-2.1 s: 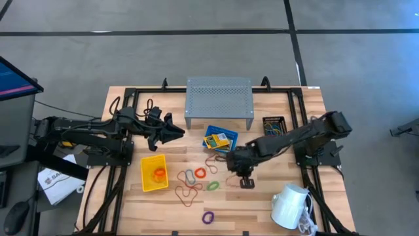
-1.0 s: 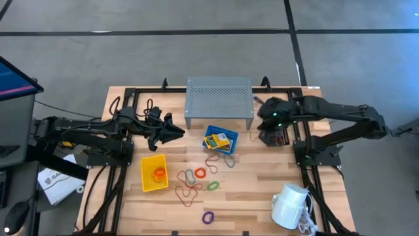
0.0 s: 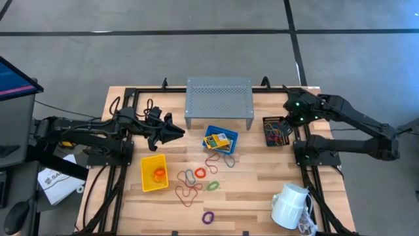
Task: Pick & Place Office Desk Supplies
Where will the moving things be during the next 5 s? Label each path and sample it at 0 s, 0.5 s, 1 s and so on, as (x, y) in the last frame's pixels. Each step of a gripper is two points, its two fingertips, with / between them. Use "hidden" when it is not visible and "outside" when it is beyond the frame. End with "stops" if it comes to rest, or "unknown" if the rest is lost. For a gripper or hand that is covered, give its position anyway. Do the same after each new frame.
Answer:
robot's left gripper: (185, 132)/(184, 135) (185, 132)/(184, 135) (185, 132)/(184, 135) (185, 132)/(184, 135) (185, 132)/(184, 135) (185, 132)/(184, 135) (185, 133)/(184, 136) (199, 169)/(198, 172) (205, 180)/(205, 183) (211, 186)/(210, 188) (211, 187)/(210, 192)
robot's right gripper: (281, 124)/(281, 124) (277, 128)/(277, 128) (277, 130)/(277, 130) (276, 130)/(276, 130) (270, 130)/(275, 127) (252, 132)/(253, 129) (232, 156)/(232, 153) (236, 150)/(235, 147) (247, 142)/(247, 139) (252, 145)/(251, 142) (253, 146)/(253, 142)

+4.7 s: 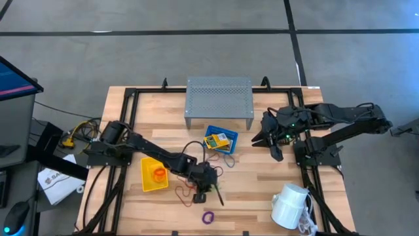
green hair tie: (213, 186) (213, 186) (213, 186) (212, 184) (211, 176) (180, 180) (149, 184) hidden hidden hidden hidden
robot's left gripper: (211, 188)/(210, 191) (211, 183)/(211, 190) (211, 182)/(211, 191) (210, 185)/(210, 187) (210, 180)/(211, 180) (179, 168)/(180, 168) (152, 176)/(152, 176) (154, 170)/(156, 171) (146, 174)/(151, 175) (160, 174)/(165, 176) (188, 182)/(189, 188)

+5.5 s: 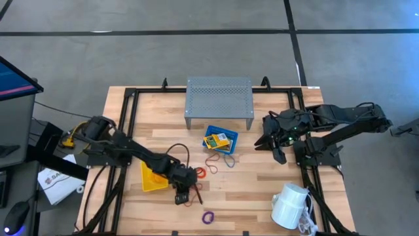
red rubber band: (189, 181) (189, 181) (189, 181) (189, 181) (194, 178) (201, 168) (206, 144) (208, 131) (208, 131) (209, 131) (227, 131)
robot's left gripper: (187, 190)/(187, 195) (190, 188)/(190, 193) (191, 183)/(191, 187) (191, 186)/(191, 187) (199, 183)/(199, 183) (205, 162)/(205, 162) (208, 139)/(208, 139) (204, 126)/(204, 126) (208, 128)/(208, 128) (208, 127)/(208, 127) (207, 132)/(208, 138)
robot's right gripper: (255, 149)/(255, 146) (255, 150)/(255, 146) (255, 150)/(255, 146) (256, 150)/(256, 146) (256, 150)/(256, 146) (246, 141)/(246, 138) (226, 141)/(226, 136) (210, 128)/(211, 122) (206, 125)/(207, 120) (206, 123)/(206, 123) (214, 118)/(214, 118)

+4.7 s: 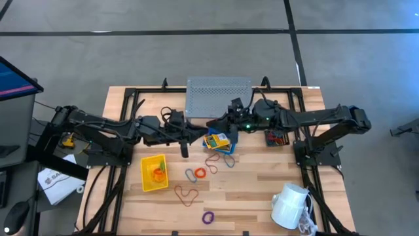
red rubber band: (209, 130) (239, 132) (269, 133) (275, 134) stops
robot's left gripper: (208, 130)/(209, 131) (204, 130)/(204, 137) (197, 147)/(196, 154) (194, 156)/(193, 161) (195, 157)/(195, 162) (195, 157)/(195, 162) (195, 157)/(195, 162) (190, 159)/(190, 164) (191, 163)/(190, 168) (194, 171)/(192, 176) (200, 172)/(197, 177)
robot's right gripper: (207, 123)/(207, 123) (225, 119)/(225, 119) (264, 122)/(264, 122) (276, 125)/(276, 125) (278, 131)/(278, 131) (279, 128)/(280, 128) (275, 130)/(283, 128) (278, 128)/(284, 126) (270, 130)/(274, 129) (262, 116)/(263, 115) (257, 122)/(257, 121)

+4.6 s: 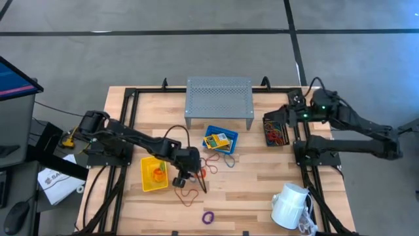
robot's left gripper: (195, 172)/(193, 177) (199, 173)/(197, 178) (198, 175)/(196, 180) (199, 177)/(199, 177) (205, 170)/(205, 170) (198, 176)/(198, 176) (197, 177)/(197, 180) (199, 174)/(199, 180) (200, 173)/(200, 179) (200, 174)/(200, 180) (200, 175)/(200, 176)
robot's right gripper: (263, 116)/(263, 115) (255, 124)/(255, 122) (253, 129)/(253, 127) (253, 131)/(253, 130) (253, 131)/(253, 130) (254, 134)/(253, 133) stops

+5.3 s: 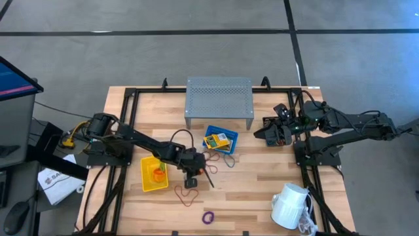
orange hair tie: (199, 170) (186, 159) (173, 166) (159, 172) (159, 174) (158, 178) stops
robot's left gripper: (200, 173)/(200, 174) (189, 164)/(189, 164) (153, 168)/(153, 168) (157, 176)/(157, 176) (157, 175)/(157, 176) (158, 174)/(161, 181) (180, 168)/(179, 175) (187, 178)/(185, 185) (188, 175)/(185, 183) (191, 170)/(188, 178) (190, 175)/(186, 182)
robot's right gripper: (255, 136)/(254, 135) (255, 136)/(254, 134) (255, 128)/(253, 127) (254, 127)/(253, 126) (254, 127)/(253, 126) (254, 127)/(253, 126) (254, 127)/(253, 126) (255, 130)/(253, 128) (255, 134)/(254, 133) stops

